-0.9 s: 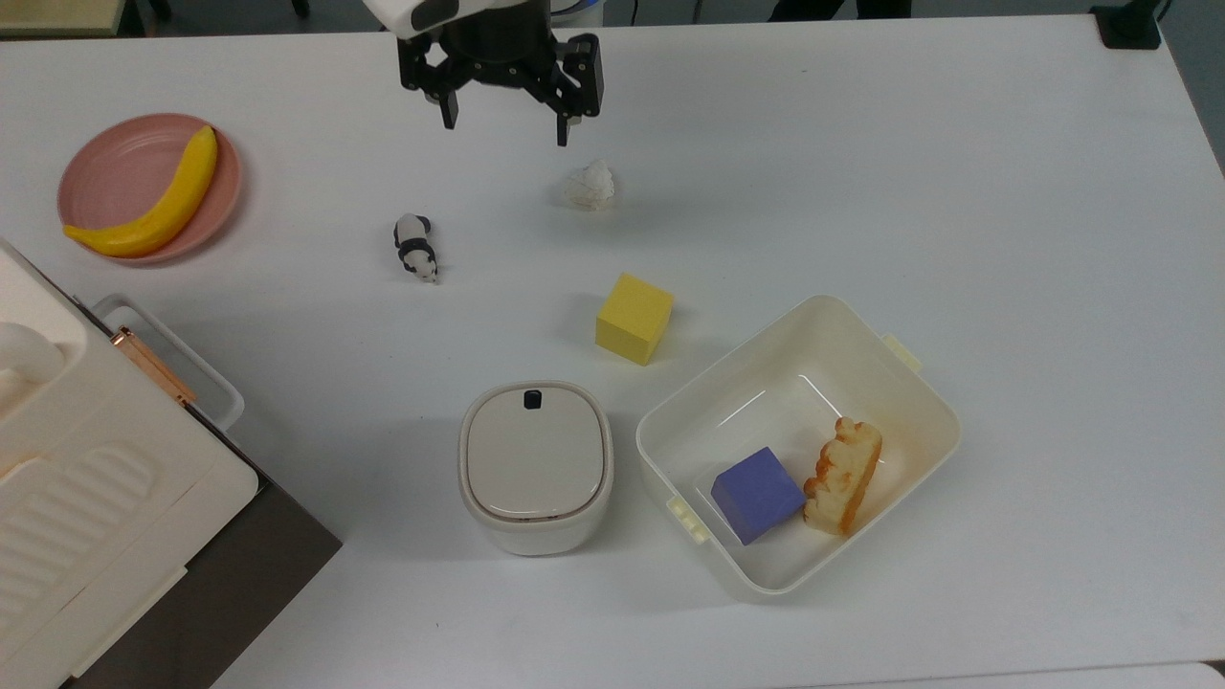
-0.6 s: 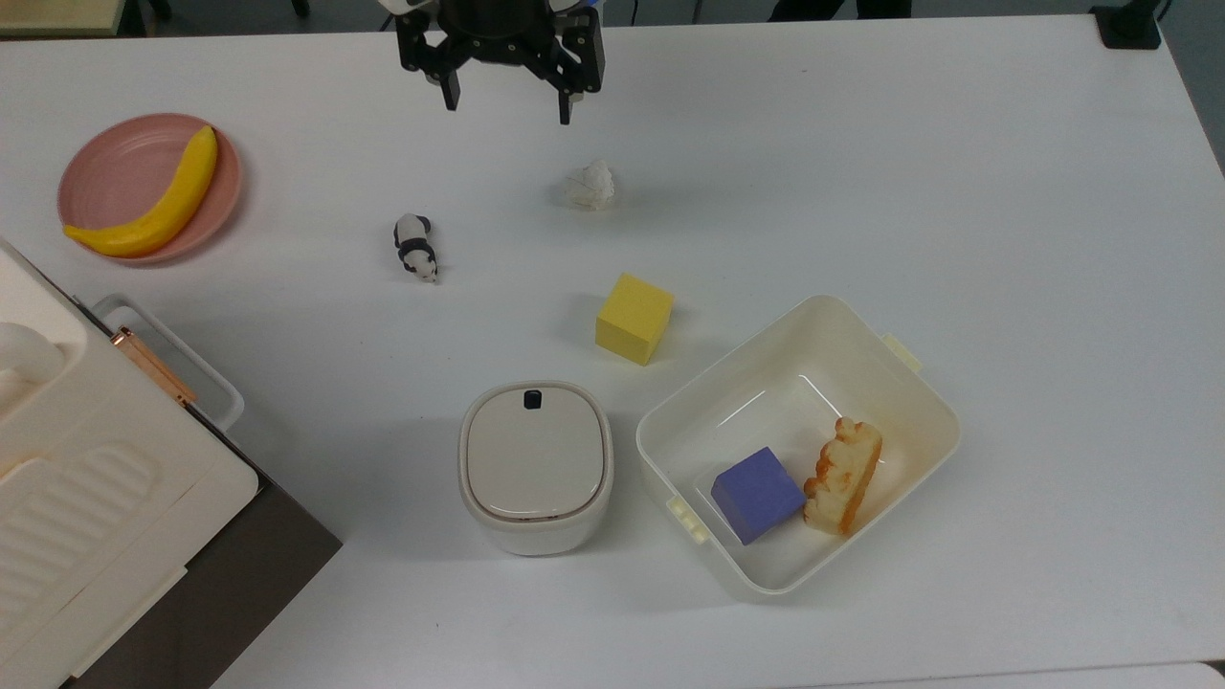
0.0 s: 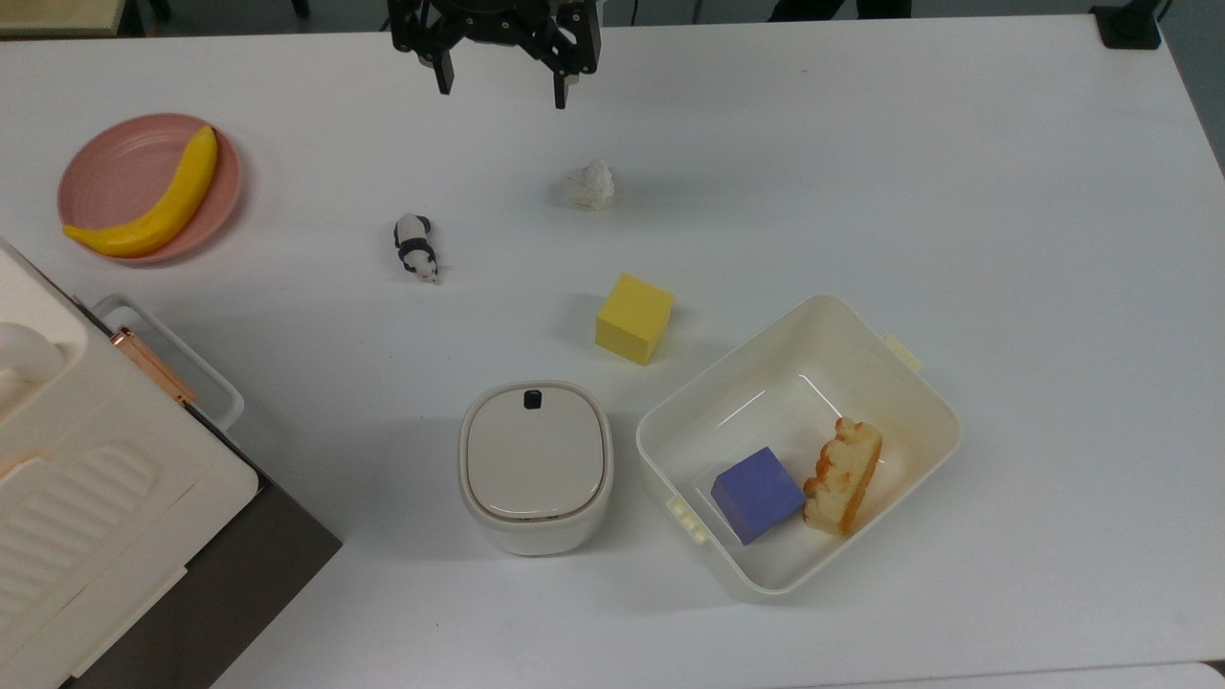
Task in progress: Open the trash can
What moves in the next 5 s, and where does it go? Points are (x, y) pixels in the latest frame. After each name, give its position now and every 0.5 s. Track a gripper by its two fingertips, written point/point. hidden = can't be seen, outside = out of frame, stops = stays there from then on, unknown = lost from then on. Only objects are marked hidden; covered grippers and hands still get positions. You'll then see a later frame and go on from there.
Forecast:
gripper: (453, 89)/(557, 101) (450, 89)/(554, 102) (450, 89)/(553, 102) (450, 90)/(554, 102) (507, 143)/(606, 147) (543, 207)/(637, 208) (564, 328)/(610, 329) (539, 411)/(540, 411) (534, 433)/(535, 433) (517, 419)/(533, 420) (459, 246)/(557, 265)

